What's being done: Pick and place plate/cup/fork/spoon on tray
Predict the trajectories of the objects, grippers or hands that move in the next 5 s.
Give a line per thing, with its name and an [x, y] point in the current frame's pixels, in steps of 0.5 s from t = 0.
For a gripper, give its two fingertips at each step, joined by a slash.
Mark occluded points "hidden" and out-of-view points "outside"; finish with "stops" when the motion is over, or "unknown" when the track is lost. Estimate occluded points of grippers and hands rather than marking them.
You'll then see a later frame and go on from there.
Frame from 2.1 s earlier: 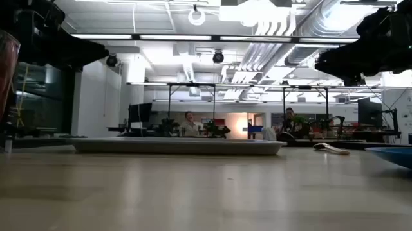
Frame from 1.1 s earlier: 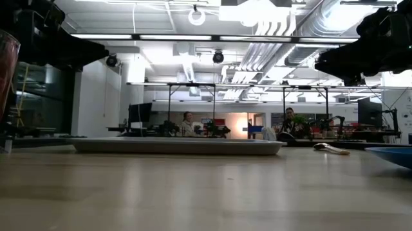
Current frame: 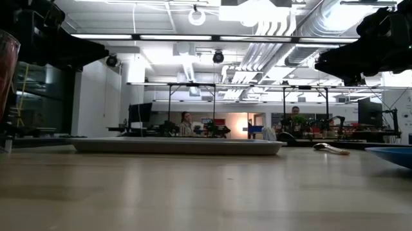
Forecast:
robot's left gripper: [109, 53]/[105, 49] [109, 53]/[105, 49] [109, 53]/[105, 49] [109, 53]/[105, 49] [109, 53]/[105, 49] [108, 52]/[103, 47] [98, 45]/[90, 36] [99, 43]/[91, 33] [101, 24]/[88, 7] outside outside

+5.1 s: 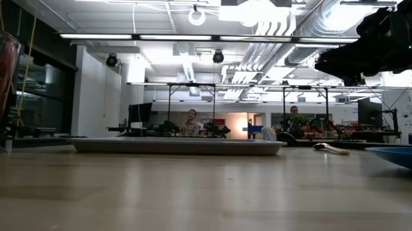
orange patterned cup: [5, 77] [3, 73] [13, 68] [73, 55] [143, 98] [140, 109] [136, 120] stops
robot's left gripper: outside [50, 53]/outside [33, 96]/outside [108, 41]/[108, 41] [137, 88]/[137, 88] [127, 108]/[127, 108] [126, 115]/[126, 115] [125, 115]/[129, 115] [138, 73]/[145, 71] [174, 20]/[175, 9] outside

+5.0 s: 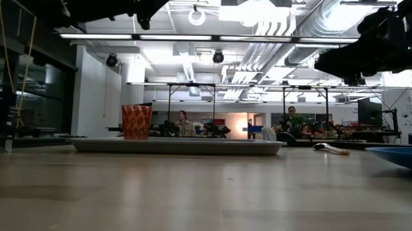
blue plate: [399, 157] [399, 157] [399, 157] [399, 157] [399, 157] [388, 155] [374, 153] [296, 126] [222, 113] [193, 129] [186, 133]
robot's right gripper: [319, 60]/[314, 68] [331, 3]/[327, 20] [292, 46]/[295, 59] [392, 116]/[394, 126] outside outside outside [289, 74]/[289, 74] [259, 103]/[259, 103] [226, 119]/[226, 119] [223, 123]/[223, 123]

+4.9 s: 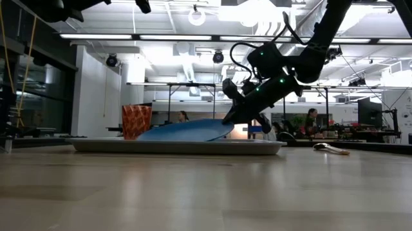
blue plate: [185, 132] [186, 136] [188, 138] [189, 139] stops
metal spoon with wooden handle: [331, 149] [331, 149] [331, 149] [331, 149] [331, 149] [331, 149] [331, 149] [322, 136] [294, 90] [263, 41] [259, 45]
robot's left gripper: outside outside outside outside outside outside outside outside outside [193, 11]/[190, 0] [214, 27]/[214, 28]
robot's right gripper: [223, 123]/[223, 123] [222, 117]/[229, 123] [271, 115]/[280, 116] [319, 118]/[330, 114] [313, 140]/[326, 140] [317, 139]/[330, 139] [317, 149]/[330, 149] [318, 141]/[319, 141] [268, 85]/[268, 86] [246, 25]/[246, 25] [232, 30]/[232, 31]

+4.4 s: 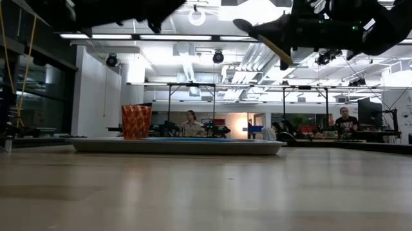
metal spoon with wooden handle: [263, 40] [259, 44] [255, 48] [254, 52] [259, 57] [262, 57] [265, 61] [261, 62] [227, 70] [199, 79] [214, 83]
robot's left gripper: [186, 1]/outside [214, 27]/[213, 26] [211, 33]/[213, 42] [207, 33]/[209, 44] [214, 31]/[213, 42] [222, 38]/[221, 49] [225, 44]/[225, 51] [224, 51]/[224, 51] [194, 55]/[194, 55] [167, 69]/[167, 69] [181, 71]/[181, 71]
robot's right gripper: [248, 32]/[248, 33] [232, 22]/[232, 23] [232, 36]/[232, 37] [233, 47]/[233, 48] [236, 51]/[236, 52] [239, 50]/[239, 50] [240, 55]/[240, 55] [238, 55]/[237, 60] [237, 48]/[236, 57] [235, 54]/[237, 60] [227, 74]/[230, 80]

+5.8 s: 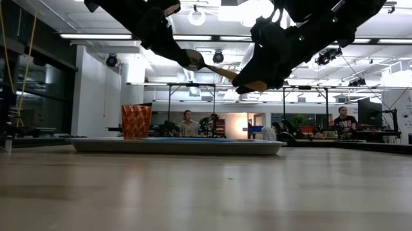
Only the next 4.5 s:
metal spoon with wooden handle: [223, 71] [221, 73] [227, 80] [238, 95] [250, 111] [262, 126] [255, 128] [251, 127] [255, 126] [265, 128]
robot's left gripper: [188, 63]/[188, 63] [187, 64]/[187, 64] [182, 67]/[182, 67] [164, 61]/[165, 60] [172, 35]/[174, 33] stops
robot's right gripper: [234, 85]/[237, 93] [235, 88]/[236, 90] [242, 93]/[242, 94] [275, 123]/[276, 123] [282, 120]/[283, 120] [274, 128]/[275, 128] [268, 131]/[268, 131] [257, 127]/[258, 128] [276, 129]/[277, 129] [279, 131]/[280, 131]

